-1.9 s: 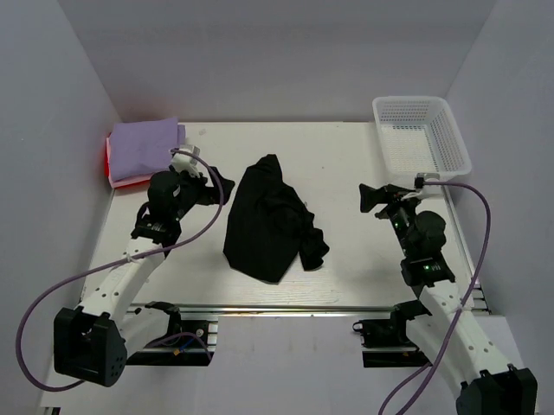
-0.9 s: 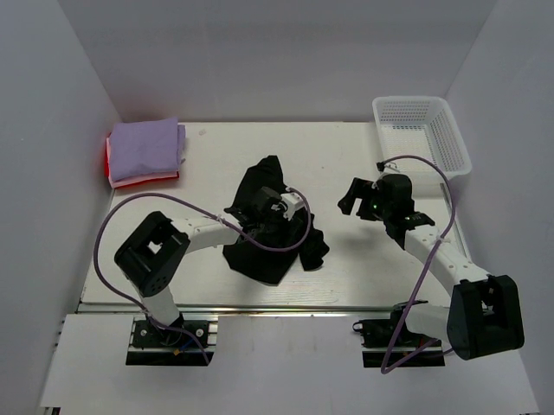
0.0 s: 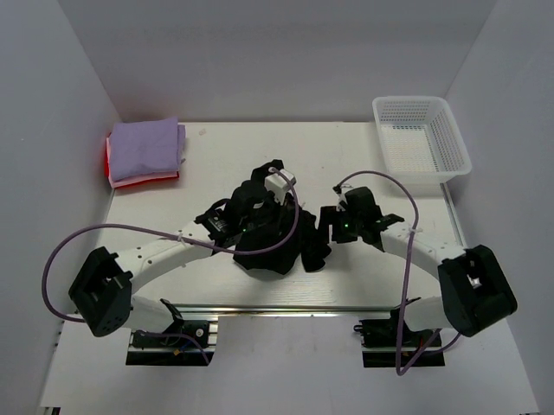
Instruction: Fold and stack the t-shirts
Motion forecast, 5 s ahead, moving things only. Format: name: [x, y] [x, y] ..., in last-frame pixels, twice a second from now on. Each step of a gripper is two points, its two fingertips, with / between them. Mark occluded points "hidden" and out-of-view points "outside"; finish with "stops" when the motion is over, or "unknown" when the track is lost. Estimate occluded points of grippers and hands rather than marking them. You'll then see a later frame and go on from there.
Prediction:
black t-shirt: [276, 226] [283, 224] [287, 201] [289, 171] [289, 163] [285, 186] [267, 205] [260, 199] [269, 174] [262, 195] [262, 195]
robot's left gripper: [293, 217]/[293, 217] [273, 202]/[273, 202] [235, 164]/[235, 164] [218, 130]/[218, 130] [203, 124]/[203, 124] [174, 131]/[174, 131] [199, 151]/[199, 151] [193, 165]/[193, 165] [159, 130]/[159, 130] [179, 131]/[179, 131] [198, 165]/[222, 160]
robot's right gripper: [314, 237]/[331, 236] [323, 227]/[323, 227] [339, 176]/[339, 176] [367, 139]/[367, 139] [389, 131]/[389, 131] [411, 140]/[411, 140] [377, 174]/[377, 174] [364, 167]/[364, 167] [386, 150]/[386, 150] [376, 166]/[376, 166] [349, 180]/[374, 184]

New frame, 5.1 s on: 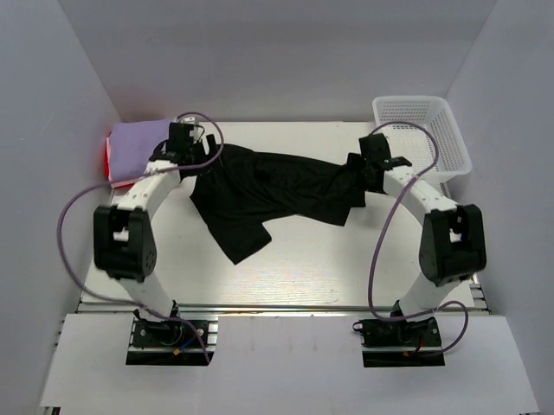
black t-shirt: [263, 193] [263, 193] [263, 192] [266, 189] [267, 188] [267, 188] [267, 188] [267, 186] [281, 176] [272, 175] [268, 160]
robot's left gripper: [195, 172]/[221, 166] [215, 233]/[239, 227] [224, 249]/[249, 247] [226, 256]/[251, 257] [228, 257]/[251, 259] [238, 258]/[238, 258] [237, 255]/[237, 255] [237, 251]/[237, 251] [230, 163]/[230, 163] [158, 105]/[158, 105] [99, 81]/[99, 81]
robot's right gripper: [350, 186]/[376, 190] [330, 215]/[351, 217] [331, 212]/[331, 212] [328, 134]/[331, 135] [332, 157]/[353, 163] [348, 196]/[370, 202] [353, 204]/[368, 210] [358, 202]/[358, 202] [367, 168]/[367, 168] [407, 131]/[407, 131] [450, 119]/[450, 119]

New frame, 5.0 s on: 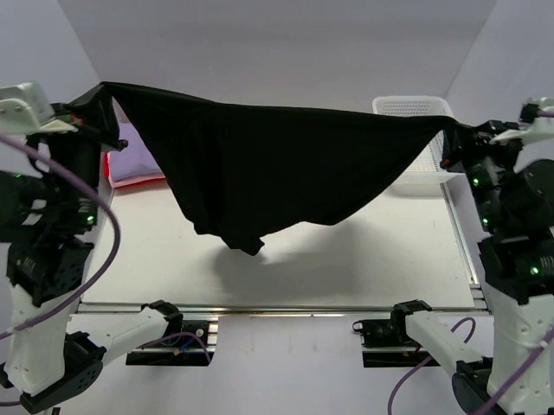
black t-shirt: [268, 159] [271, 188] [273, 226] [280, 244] [276, 226] [274, 218] [274, 222] stops
robot's left gripper: [102, 81]/[102, 81] [60, 97]/[60, 97] [90, 99]/[90, 99] [211, 135]/[211, 135] [208, 144]/[208, 144] [204, 156]/[204, 156] [205, 174]/[205, 174] [204, 203]/[204, 203] [201, 237]/[224, 229] [206, 197]/[224, 191] [213, 191]/[214, 190]
robot's right gripper: [447, 119]/[447, 119] [477, 144]/[477, 144] [469, 155]/[469, 155] [376, 177]/[376, 177] [357, 159]/[357, 159] [360, 157]/[360, 157] [365, 165]/[365, 165] [368, 173]/[368, 173] [363, 194]/[380, 196] [351, 181]/[369, 183] [345, 185]/[361, 187]

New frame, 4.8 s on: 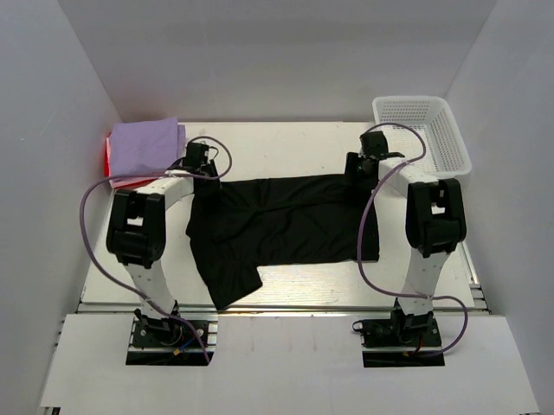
black t-shirt: [274, 227] [272, 219] [268, 215] [263, 211] [263, 211] [263, 211] [264, 210] [265, 208] [269, 204] [270, 199] [271, 194]
robot's left gripper: [207, 193]/[218, 190] [211, 182]/[211, 182] [204, 175]/[206, 174] [183, 165]/[207, 157] [197, 257]/[220, 246] [200, 281]/[221, 269] [211, 280]/[211, 280] [216, 265]/[216, 265] [221, 241]/[221, 241] [224, 200]/[224, 200] [215, 174]/[215, 174]
robot's right gripper: [345, 184]/[361, 187] [351, 179]/[365, 183] [345, 174]/[359, 178] [327, 160]/[351, 162] [338, 209]/[363, 214] [348, 224]/[374, 231] [346, 229]/[372, 236] [346, 237]/[367, 243] [356, 239]/[356, 239] [351, 222]/[351, 222] [351, 201]/[351, 201]

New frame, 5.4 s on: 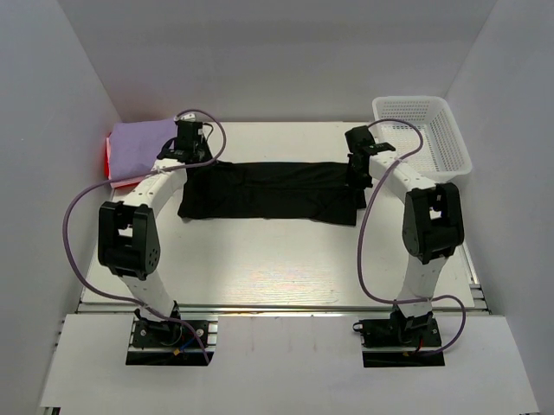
black t-shirt: [271, 191] [271, 187] [271, 186] [271, 185] [277, 185] [285, 195] [280, 206] stops
robot's left gripper: [208, 163]/[208, 163] [210, 160]/[210, 160] [196, 158]/[219, 150] [210, 180]/[233, 172] [224, 159]/[244, 152] [261, 140]/[276, 138] [277, 140]/[292, 139] [274, 130]/[290, 128] [247, 192]/[269, 192] [247, 266]/[266, 267] [264, 268]/[277, 271]
robot's right gripper: [355, 189]/[355, 189] [353, 180]/[353, 180] [342, 170]/[356, 170] [336, 178]/[352, 178] [326, 190]/[341, 191] [287, 255]/[299, 253] [256, 287]/[266, 277] [263, 257]/[283, 245] [308, 246]/[333, 244] [313, 257]/[337, 256] [314, 263]/[334, 264]

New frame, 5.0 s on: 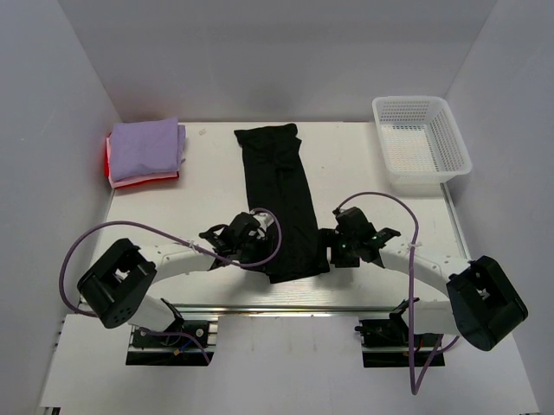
black t-shirt: [280, 205] [280, 205] [279, 199] [277, 190] [277, 182] [276, 175] [275, 171] stops
robot's left gripper: [264, 268]/[277, 271] [273, 276]/[276, 277] [268, 269]/[268, 269] [262, 231]/[262, 231] [254, 194]/[254, 194] [251, 175]/[251, 175] [250, 167]/[250, 167] [232, 152]/[256, 152] [217, 194]/[243, 193] [207, 213]/[233, 210] [213, 219]/[238, 217]
robot's right gripper: [314, 263]/[334, 264] [313, 263]/[320, 264] [312, 255]/[312, 255] [306, 225]/[306, 225] [303, 199]/[303, 199] [300, 178]/[300, 178] [297, 173]/[297, 173] [289, 162]/[310, 163] [267, 183]/[286, 180] [263, 166]/[281, 165] [269, 145]/[289, 146]

